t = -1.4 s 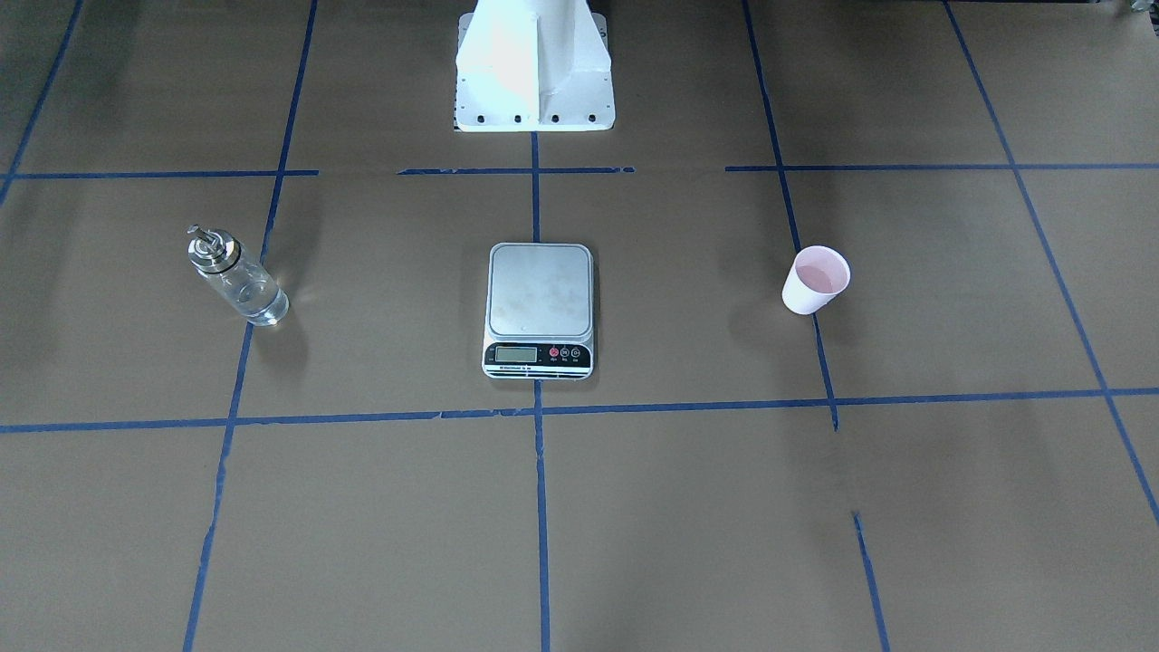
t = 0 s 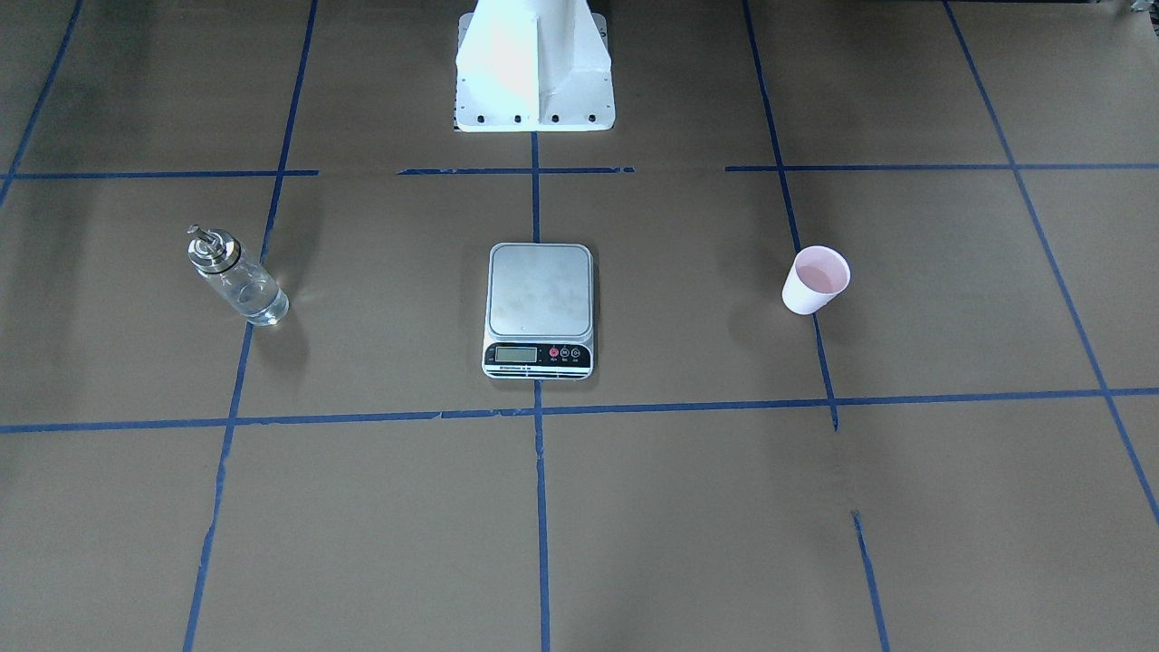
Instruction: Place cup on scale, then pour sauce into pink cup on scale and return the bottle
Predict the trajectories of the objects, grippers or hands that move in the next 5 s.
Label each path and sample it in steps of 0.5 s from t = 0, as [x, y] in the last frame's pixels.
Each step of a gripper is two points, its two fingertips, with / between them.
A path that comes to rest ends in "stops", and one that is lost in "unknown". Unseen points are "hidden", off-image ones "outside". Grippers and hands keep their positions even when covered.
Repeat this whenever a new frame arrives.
pink cup: [815, 279] [815, 279] [815, 279] [815, 279] [815, 279] [795, 277] [764, 274] [732, 271] [664, 268] [573, 264] [543, 263]
right gripper: outside outside outside [898, 284]/[953, 295] [846, 277]/[890, 281] [809, 273]/[842, 274] [782, 272]/[805, 272] [755, 270]/[767, 271] [689, 268]/[697, 268] [597, 264]/[605, 264] [598, 251]/[627, 256]

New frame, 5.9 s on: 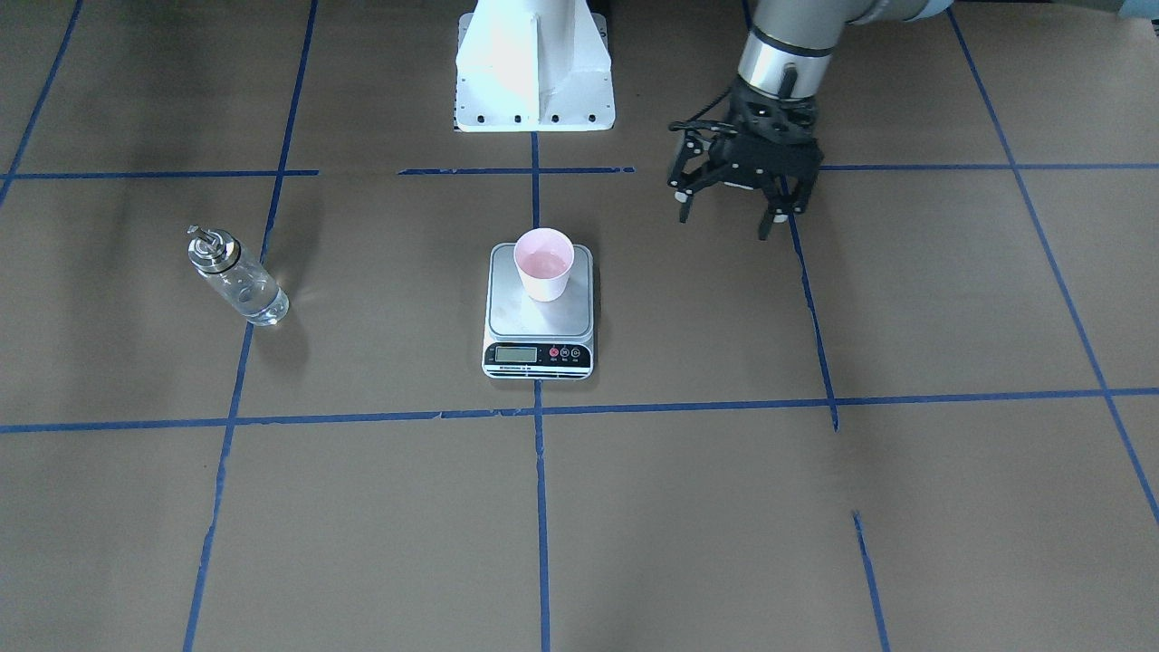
left gripper: outside outside outside [243, 206]/[317, 196] [223, 231]/[305, 222] [205, 255]/[293, 248] [207, 275]/[295, 273] [210, 285]/[290, 284] [213, 292]/[282, 290] [215, 298]/[274, 295] [234, 300]/[293, 296]

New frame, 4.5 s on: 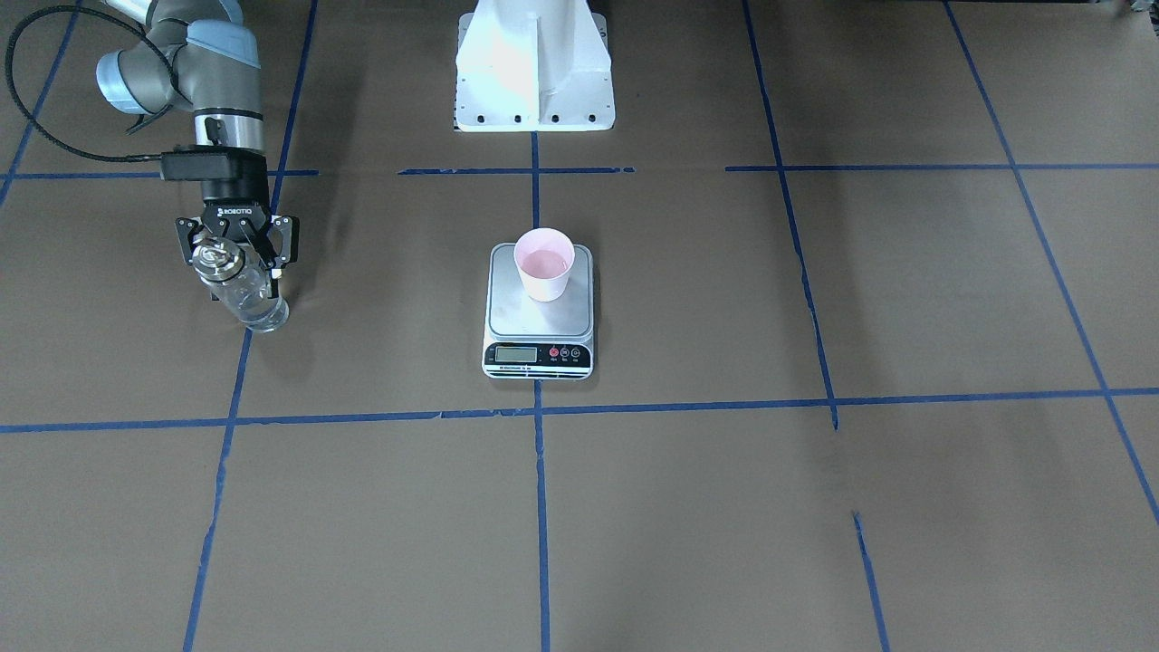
clear bottle with metal spout: [239, 283] [260, 282] [282, 281] [301, 283] [337, 278] [380, 270] [398, 270] [408, 272] [418, 273] stops
left gripper: [215, 299]/[273, 295] [235, 300]/[294, 296] [254, 300]/[315, 297] [272, 303]/[334, 299] [308, 294]/[355, 295] [351, 280]/[377, 288] [376, 276]/[392, 287] [396, 275]/[403, 287] [415, 273]/[415, 288] stops

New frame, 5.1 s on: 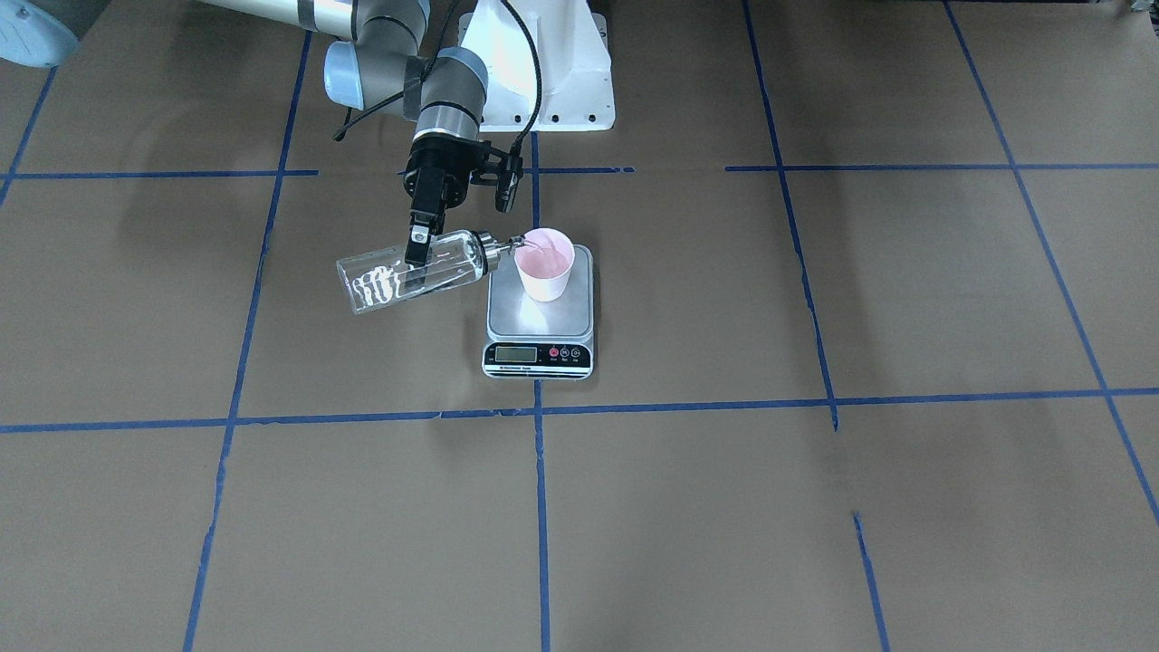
clear bottle with metal spout: [418, 270] [418, 270] [418, 270] [418, 270] [418, 269] [420, 267] [426, 263] [422, 260] [362, 264] [302, 268] [276, 278]
left gripper: [415, 268]/[415, 286] [415, 268]/[415, 286] [415, 268]/[415, 286] [415, 268]/[415, 286] [413, 267]/[415, 286] [408, 268]/[423, 285] [403, 273]/[442, 281] [390, 278]/[450, 277] [333, 284]/[393, 279] [276, 289]/[336, 281] [250, 297]/[311, 291]

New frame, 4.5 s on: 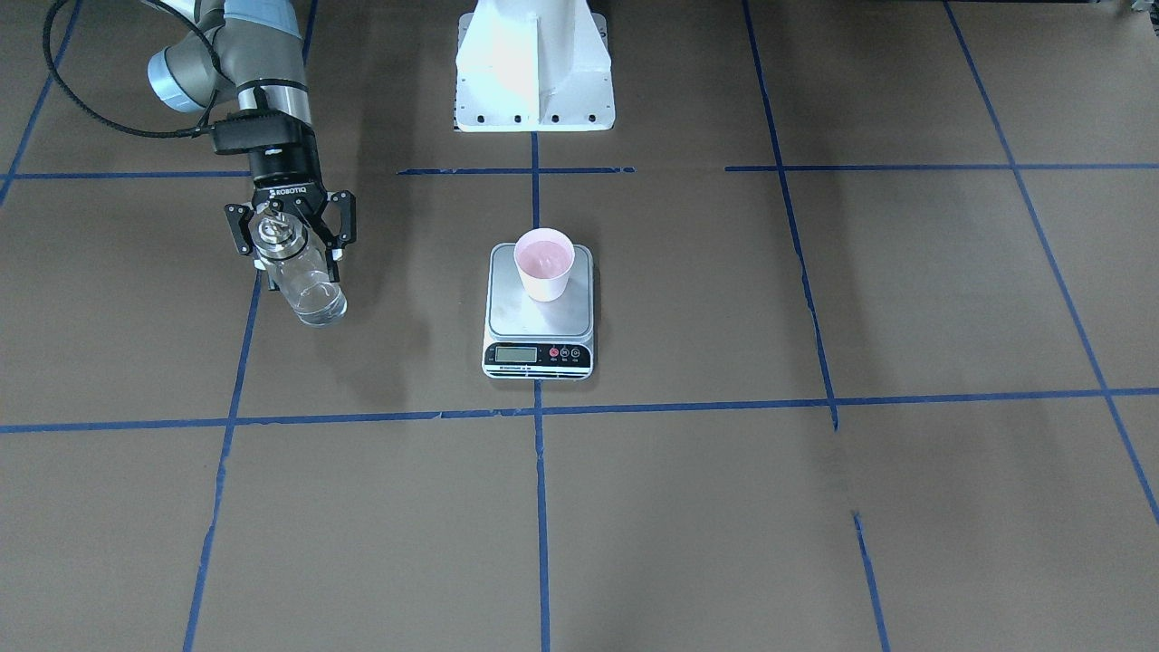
clear bottle with metal spout: [299, 268] [275, 278] [252, 289] [240, 294] stops
left gripper: [273, 290]/[333, 281] [249, 298]/[310, 291] [225, 306]/[286, 301] [213, 310]/[275, 307] [212, 312]/[273, 309] [210, 313]/[272, 311] [211, 315]/[273, 313] [209, 311]/[274, 309] [204, 304]/[276, 303] [199, 297]/[277, 297] [206, 268]/[283, 267]

